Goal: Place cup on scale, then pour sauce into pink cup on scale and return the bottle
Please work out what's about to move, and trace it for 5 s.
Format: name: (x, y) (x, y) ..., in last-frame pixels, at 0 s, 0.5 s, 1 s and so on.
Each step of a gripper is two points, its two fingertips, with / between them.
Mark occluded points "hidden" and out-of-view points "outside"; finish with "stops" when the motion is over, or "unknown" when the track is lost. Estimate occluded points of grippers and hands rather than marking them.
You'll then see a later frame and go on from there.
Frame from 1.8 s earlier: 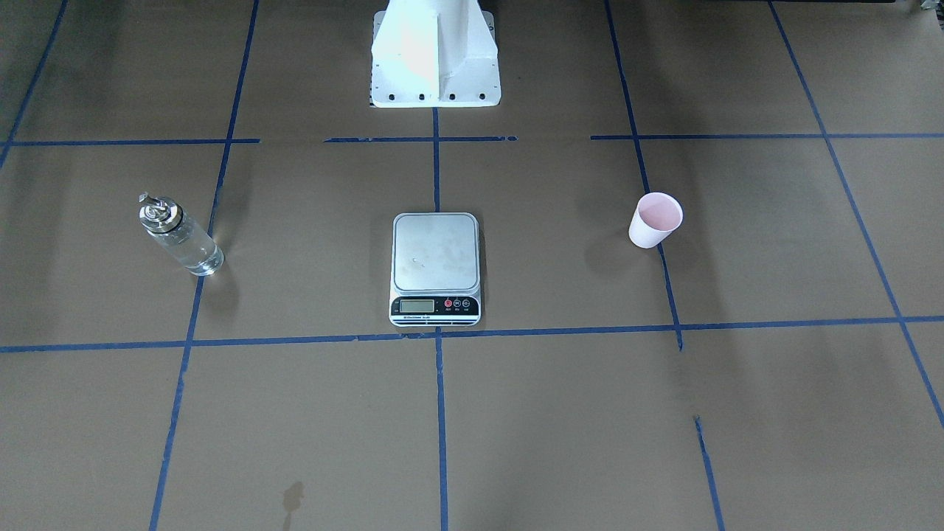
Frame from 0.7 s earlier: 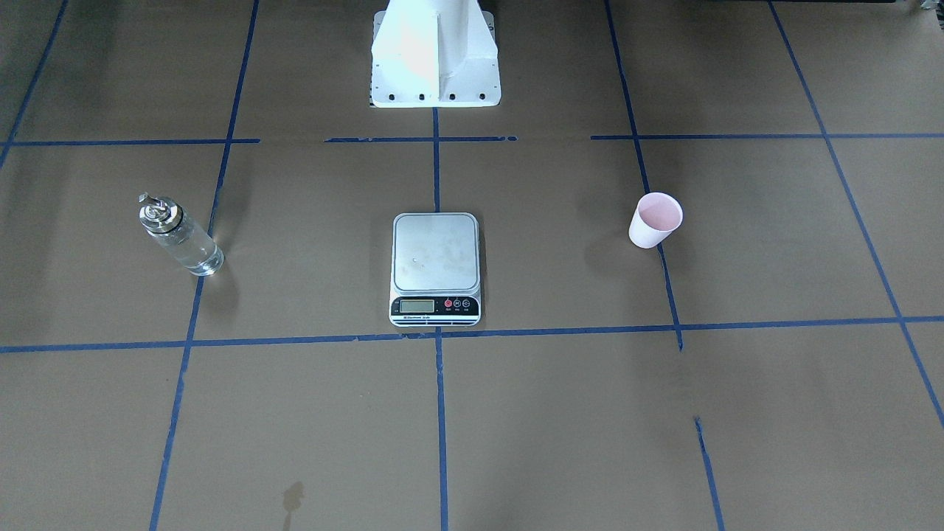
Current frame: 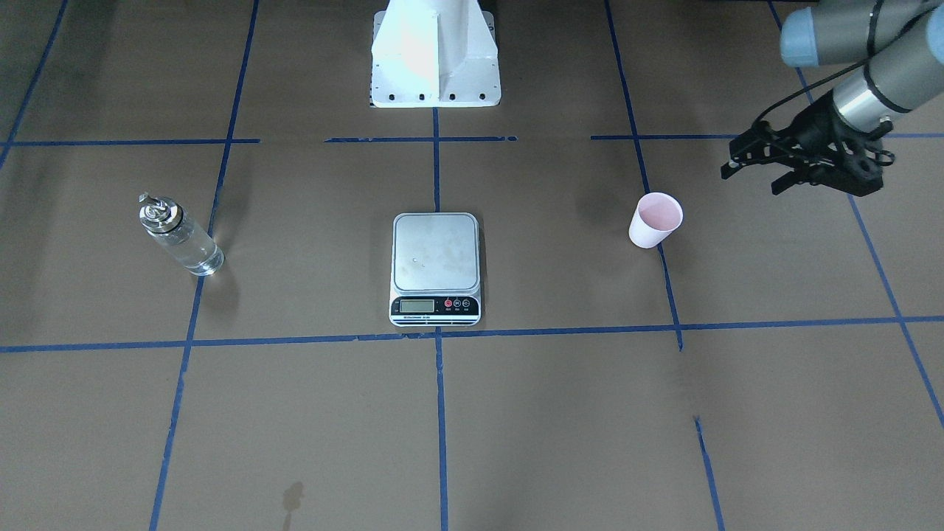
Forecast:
pink cup: (655, 220) (655, 220) (655, 220) (654, 220) (650, 219) (610, 210) (536, 199) (459, 232) (435, 244) stops
robot's left gripper: (773, 191)/(727, 175) (732, 195)/(684, 184) (707, 208)/(659, 201) (703, 213)/(657, 207) (688, 216)/(653, 212) (657, 202)/(655, 202) (553, 194)/(551, 194) (473, 226)/(472, 226) (453, 240)/(451, 240) (456, 239)/(454, 239) (463, 227)/(438, 228)

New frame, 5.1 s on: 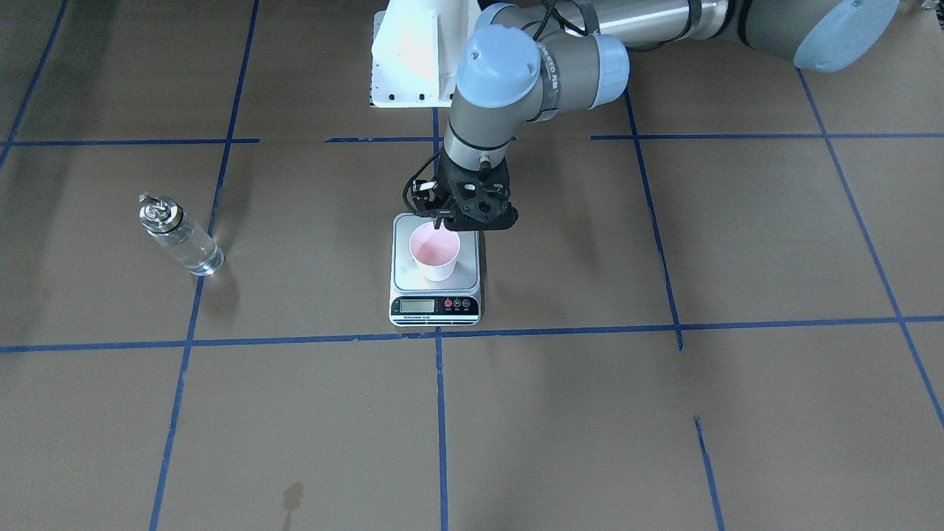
robot's left gripper: (465, 220)/(437, 220) (509, 171)/(471, 165) (522, 174)/(484, 168) (524, 176)/(485, 170) (526, 177)/(485, 172) (528, 180)/(487, 175) (528, 181)/(487, 176) (528, 181)/(486, 176) (528, 178)/(486, 172) stops
robot's right gripper: outside outside (109, 200)/(69, 230) (170, 176)/(133, 201) (204, 184)/(164, 205) (216, 198)/(173, 217) (218, 200)/(170, 215) (210, 206)/(159, 217) (205, 209)/(152, 219) (213, 212)/(160, 222) (214, 217)/(160, 227)

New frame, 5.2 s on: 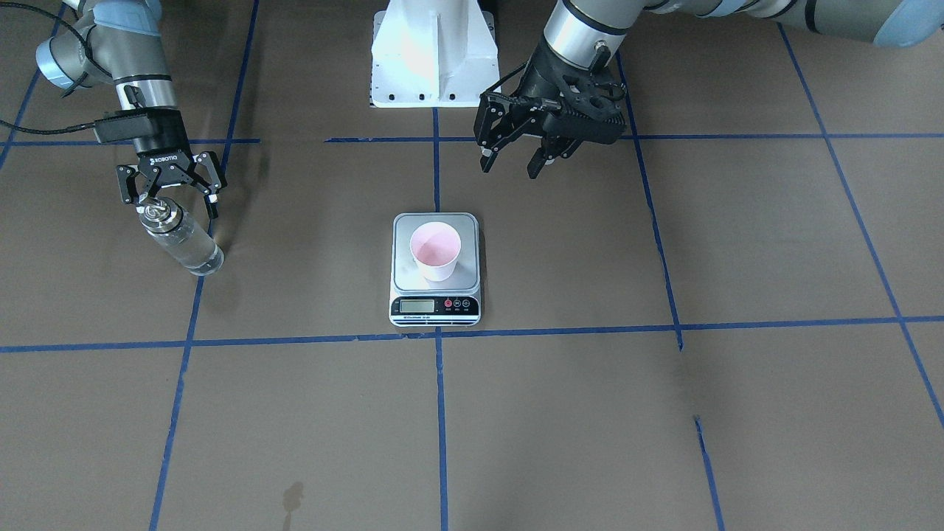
clear glass bottle with metal spout: (181, 236) (181, 236) (181, 236) (181, 236) (181, 236) (183, 236) (203, 237) (254, 238) (285, 235) (308, 230) (329, 226)
robot's left gripper: (528, 174)/(485, 167) (528, 174)/(485, 167) (529, 174)/(486, 168) (531, 175)/(488, 169) (532, 176)/(489, 170) (533, 176)/(490, 170) (535, 174)/(492, 167) (567, 181)/(525, 175) (593, 193)/(550, 188) (596, 196)/(554, 191) (605, 197)/(563, 193)
robot's right gripper: (214, 219)/(160, 228) (225, 229)/(172, 238) (220, 235)/(167, 243) (222, 242)/(168, 250) (215, 248)/(165, 254) (214, 253)/(175, 258) (226, 251)/(185, 258) (273, 262)/(230, 265) (326, 249)/(282, 250) (345, 244)/(302, 245) (341, 244)/(301, 244)

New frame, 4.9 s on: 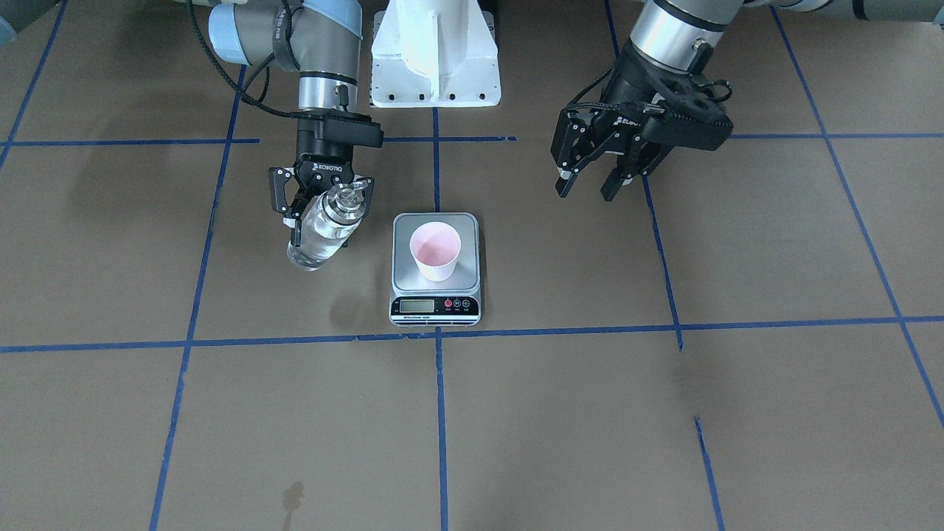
clear glass bottle with metal spout: (327, 226) (336, 231) (344, 236) (340, 246) (337, 256) (335, 264) (338, 264) (341, 264) (340, 265) stops
robot's left gripper: (603, 197)/(561, 192) (612, 200)/(571, 197) (623, 204)/(581, 200) stops
robot's right gripper: (341, 244)/(300, 244) (347, 244)/(309, 242) (346, 251)/(311, 249) (339, 266)/(308, 264) (330, 273)/(306, 271) (324, 278)/(308, 276) (326, 278)/(318, 275) (325, 276)/(323, 272) (319, 279)/(322, 274) stops

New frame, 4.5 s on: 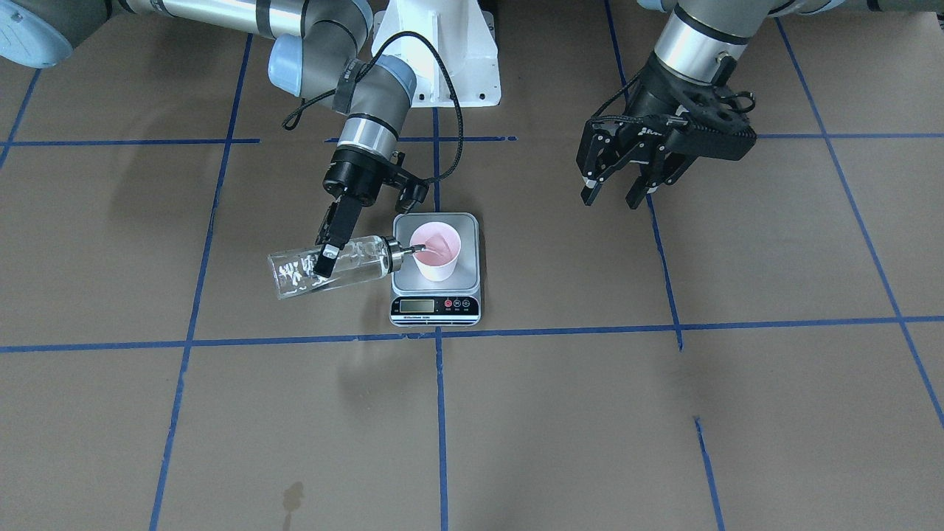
clear glass bottle with metal spout: (336, 265) (333, 263) (330, 260) (329, 257) (338, 249) (349, 245) (315, 247) (276, 248) (228, 242) (179, 236) (174, 241)
robot's right gripper: (315, 278)/(322, 274) (316, 277)/(322, 271) (320, 275)/(318, 267) (316, 273)/(304, 265) (331, 267)/(310, 260) (352, 262)/(321, 259) (358, 262)/(318, 261) (294, 268)/(251, 272) (198, 256)/(153, 259) (192, 253)/(149, 256) (203, 259)/(163, 262)

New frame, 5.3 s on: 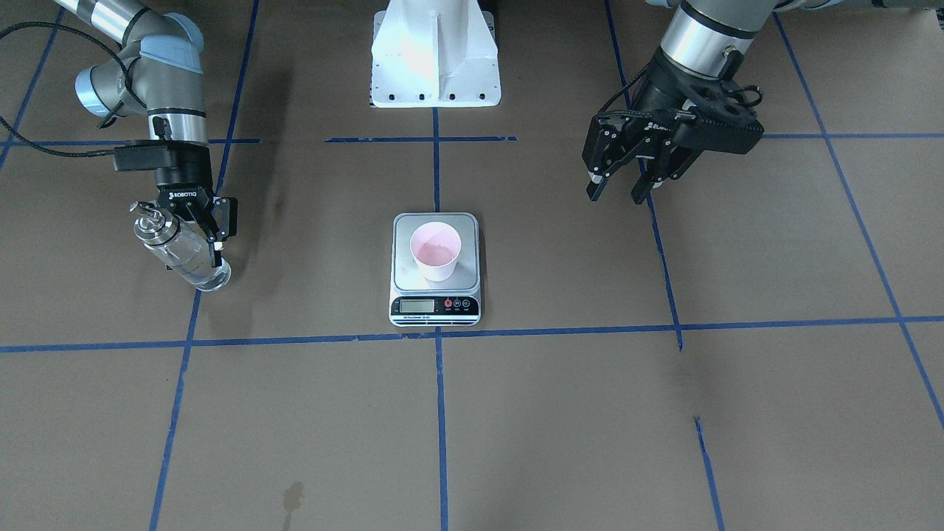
robot's left gripper: (633, 200)/(592, 196) (633, 196)/(591, 191) (632, 189)/(590, 184) (632, 188)/(591, 183) (633, 190)/(592, 185) (633, 190)/(591, 185) (633, 191)/(591, 186) (635, 192)/(594, 188) (663, 200)/(621, 195) (777, 225)/(730, 218) (924, 258)/(872, 247)
robot's right gripper: (215, 266)/(176, 269) (211, 273)/(172, 275) (214, 273)/(175, 275) (216, 273)/(178, 275) (224, 267)/(171, 270) (223, 252)/(169, 256) (213, 223)/(159, 229) (194, 197)/(141, 204) (154, 187)/(101, 196) (44, 180)/outside outside

